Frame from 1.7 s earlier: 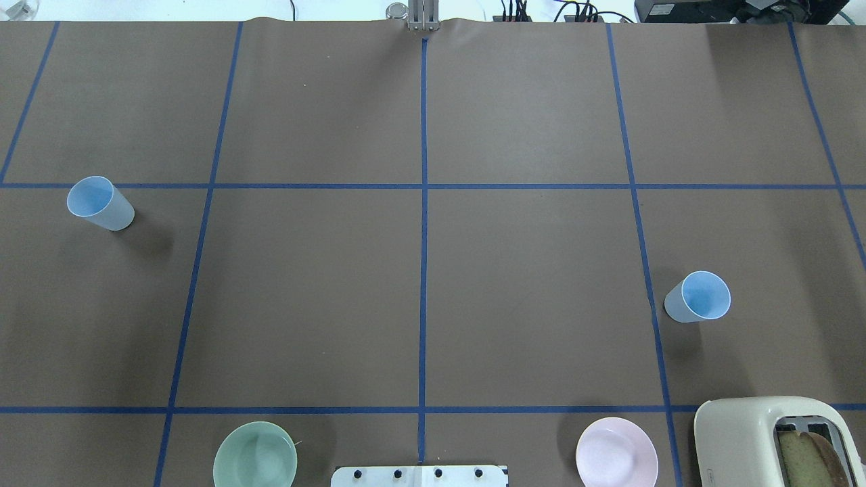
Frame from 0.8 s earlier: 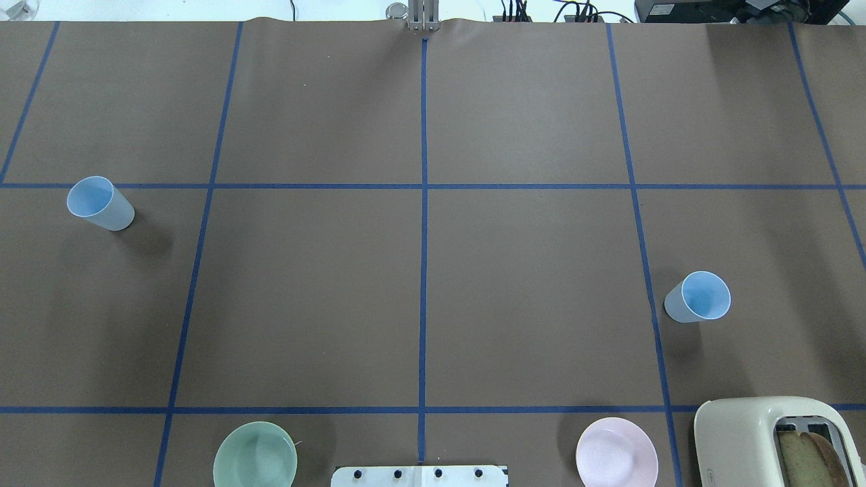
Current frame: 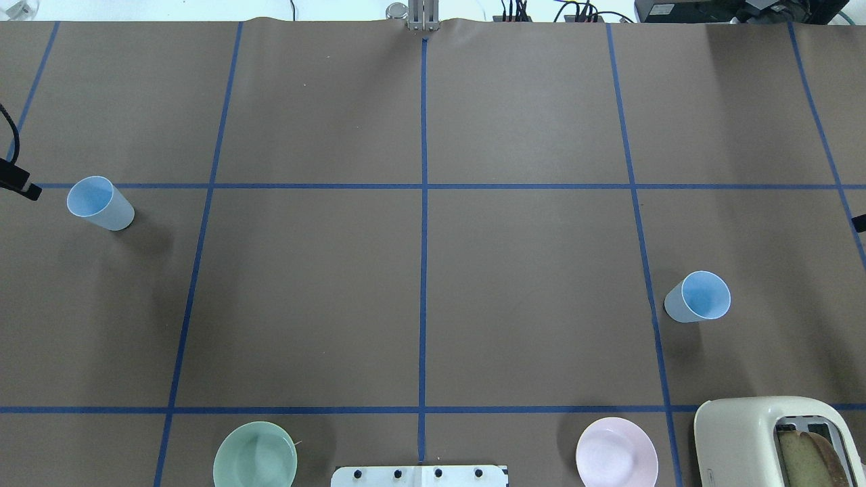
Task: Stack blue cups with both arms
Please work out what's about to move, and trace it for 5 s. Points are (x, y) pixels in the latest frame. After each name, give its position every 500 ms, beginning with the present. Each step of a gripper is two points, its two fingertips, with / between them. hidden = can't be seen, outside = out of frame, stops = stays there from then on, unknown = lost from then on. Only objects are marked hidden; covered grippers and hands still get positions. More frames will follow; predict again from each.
light blue cup: (100, 203) (100, 203) (100, 203) (101, 203) (103, 202) (130, 181) (190, 164) (270, 176) (311, 188) (338, 198) (361, 207)
light blue cup: (697, 296) (697, 296) (697, 296) (697, 296) (697, 296) (697, 296) (697, 296) (697, 296) (697, 296) (685, 277) (670, 254)
robot's left gripper: outside/(34, 194) (12, 184)/(56, 190) (42, 184)/(83, 189) (65, 193)/(100, 198) (83, 198)/(91, 199) (105, 179)/(106, 179) (166, 168)/(168, 168) (250, 183)/(251, 182) (291, 196)/(292, 195) (307, 199)/(308, 198) (324, 205)/(326, 205)
robot's right gripper: (858, 222)/outside (796, 249)/(840, 242) (759, 258)/(804, 255) (746, 266)/(791, 262) (728, 275)/(774, 272) (709, 279)/(755, 276) (702, 291)/(748, 286) (702, 296)/(744, 291) (708, 297)/(726, 294) (716, 294)/(717, 294) (709, 273)/(711, 273)

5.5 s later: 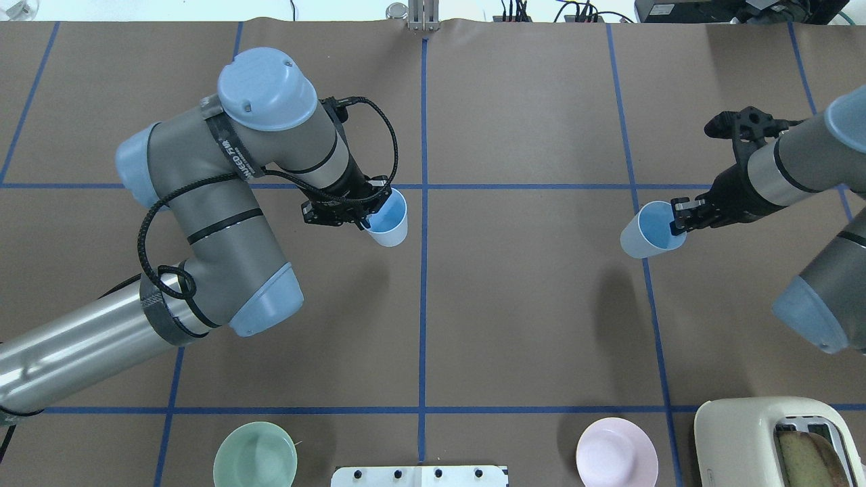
light blue cup: (386, 216) (407, 222) (414, 227) (419, 233) (421, 235) stops
light blue cup: (654, 229) (604, 195) (585, 188) (570, 184) (544, 190) (517, 197) (488, 204) (444, 209) (431, 222) (427, 228) (425, 232)
robot's left gripper: (363, 222)/(365, 222) (385, 226)/(386, 225) (392, 229)/(394, 228) (397, 237)/(399, 237) (401, 241)/(409, 238) (365, 219)/(414, 206) (291, 192)/(341, 183) (228, 180)/(278, 179) (211, 185)/(260, 186) stops
robot's right gripper: (672, 229)/(674, 229) (625, 195)/(627, 195) (601, 180)/(602, 180) (590, 184)/(591, 184) (584, 188)/(585, 188) (562, 186)/(564, 186) (511, 202)/(513, 202) (469, 206)/(471, 206) (455, 218)/(456, 218) (448, 227)/(449, 227) (447, 228)/(449, 228)

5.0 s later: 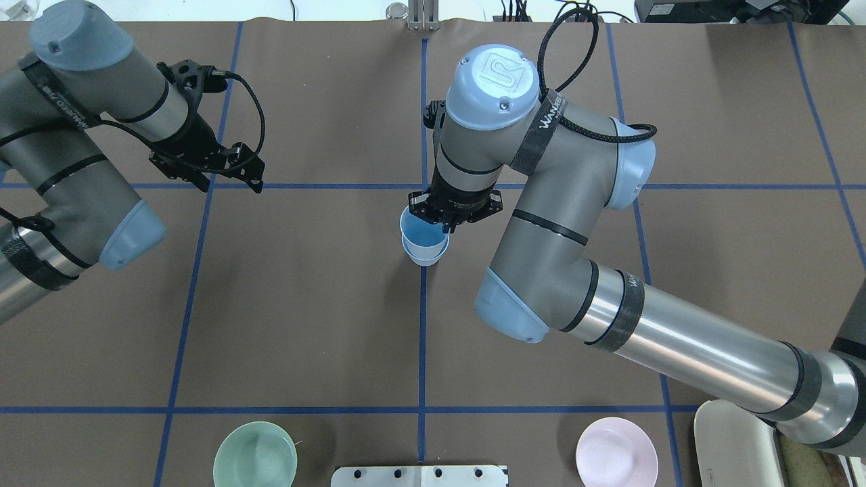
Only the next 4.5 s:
robot's left gripper: (210, 186)/(259, 187) (211, 186)/(259, 188) (211, 187)/(259, 188) (212, 186)/(260, 187) (194, 166)/(243, 165) (142, 132)/(192, 133) (58, 94)/(110, 103) outside/(28, 102) outside outside
robot's right gripper: (447, 228)/(449, 228) (450, 222)/(451, 222) (448, 221)/(453, 220) (432, 211)/(475, 211) (484, 156)/(540, 161) (594, 116)/(648, 114) (706, 105)/(763, 104) outside outside outside

